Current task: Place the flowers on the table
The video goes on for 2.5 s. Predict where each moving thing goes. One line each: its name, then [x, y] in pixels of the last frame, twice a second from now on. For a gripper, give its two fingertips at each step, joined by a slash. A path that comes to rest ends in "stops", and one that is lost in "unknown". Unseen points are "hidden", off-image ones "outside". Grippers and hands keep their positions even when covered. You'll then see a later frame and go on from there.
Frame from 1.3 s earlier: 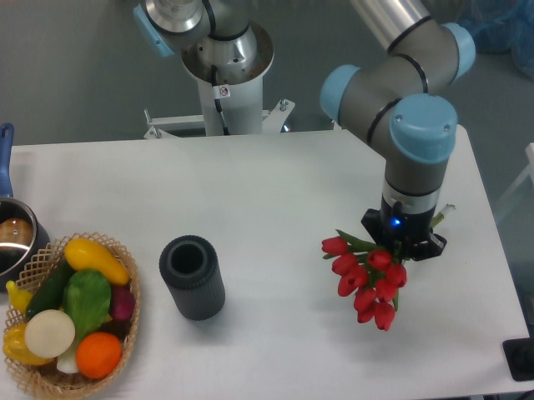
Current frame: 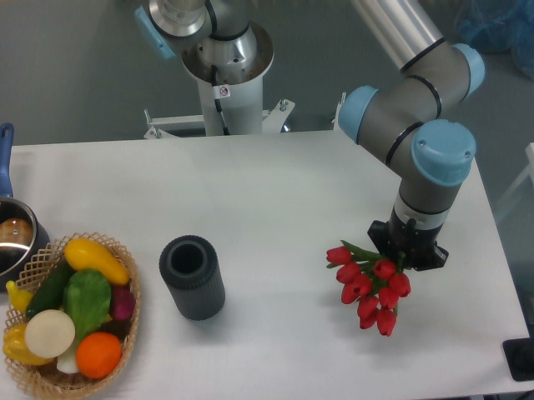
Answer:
red tulip bouquet: [379, 277] [370, 282] [363, 285] [359, 283] stops
gripper: [402, 272]/[396, 269] [392, 276]/[385, 273] [389, 278]/[371, 269] [405, 281]/[361, 259] [424, 270]/[376, 249] [445, 260]/[394, 236]

